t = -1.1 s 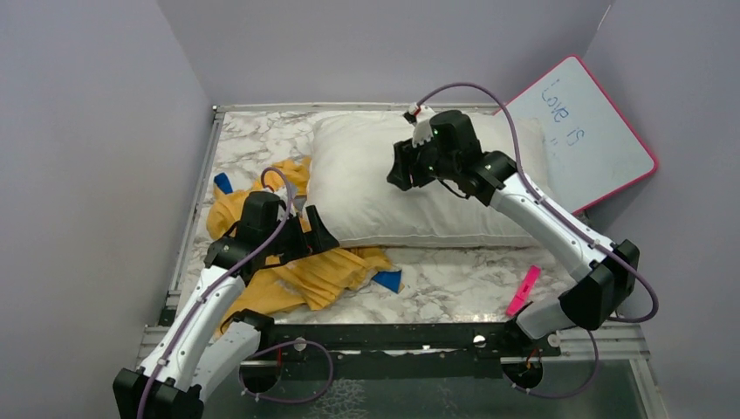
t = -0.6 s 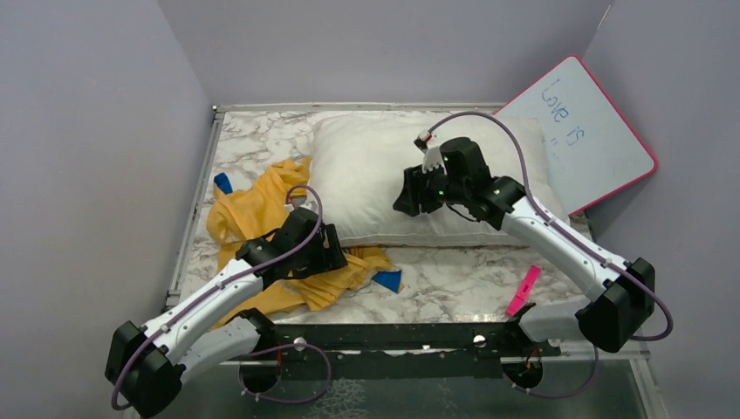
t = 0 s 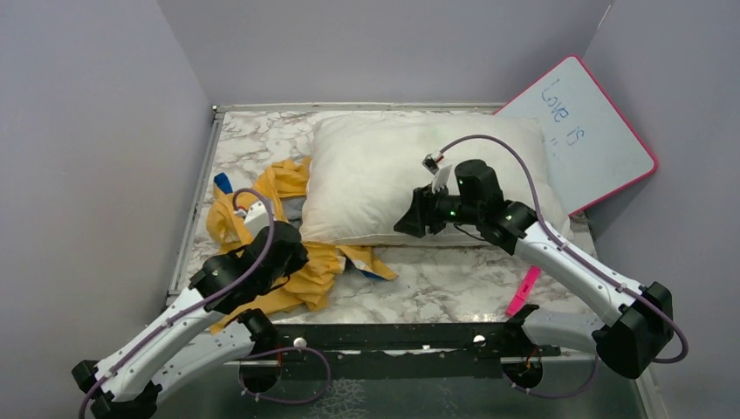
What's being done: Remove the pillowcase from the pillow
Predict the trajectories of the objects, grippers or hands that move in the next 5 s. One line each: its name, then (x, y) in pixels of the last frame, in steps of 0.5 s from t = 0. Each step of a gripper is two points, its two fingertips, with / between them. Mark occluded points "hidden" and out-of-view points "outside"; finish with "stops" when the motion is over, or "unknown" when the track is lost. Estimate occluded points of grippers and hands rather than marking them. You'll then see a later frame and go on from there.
white pillow: (430, 179) (430, 179) (430, 179) (430, 179) (430, 179) (430, 179) (431, 178) (431, 176) (434, 181) (436, 195) (434, 204)
yellow and blue pillowcase: (282, 245) (278, 250) (274, 254) (274, 255) (273, 257) (267, 261) (261, 255) (258, 247) (249, 233) (241, 205) (245, 196)
robot's left gripper: (305, 251)/(305, 251) (262, 230)/(262, 230) (312, 259)/(323, 260) (316, 282)/(344, 284) (316, 292)/(334, 293) (310, 239)/(310, 239) (237, 207)/(237, 207) (212, 203)/(212, 203) (239, 201)/(239, 201) (215, 131)/(215, 131) (258, 196)/(258, 196)
robot's right gripper: (395, 227)/(406, 221) (377, 247)/(389, 233) (383, 248)/(396, 230) (406, 221)/(425, 209) (413, 215)/(435, 205) (405, 228)/(428, 209) (367, 244)/(374, 213) (350, 218)/(350, 217) (360, 201)/(360, 201) (367, 244)/(367, 244) (354, 256)/(355, 253)

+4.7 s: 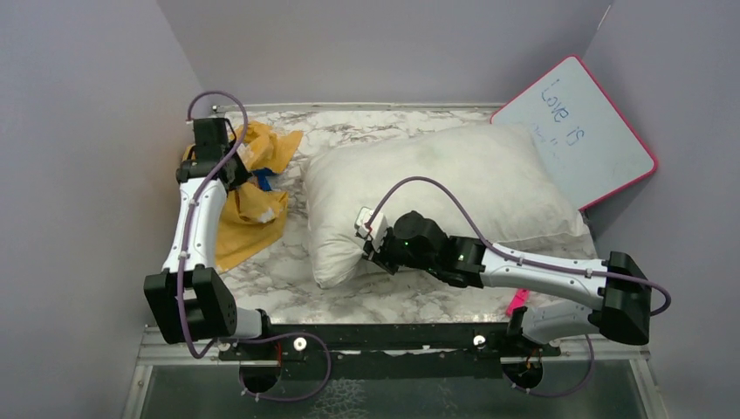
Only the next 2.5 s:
white pillow: (436, 200) (433, 206) (431, 209) (428, 216) (422, 220) (421, 220)
robot's left gripper: (240, 177)/(240, 177) (240, 200)/(262, 192) (267, 183)/(297, 175) (312, 213)/(339, 207) (305, 197)/(334, 191) (245, 162)/(283, 151)
robot's right gripper: (362, 255)/(362, 254) (342, 263)/(345, 253) (434, 141)/(469, 133) (483, 180)/(510, 188) (479, 189)/(507, 197) (474, 169)/(503, 165)

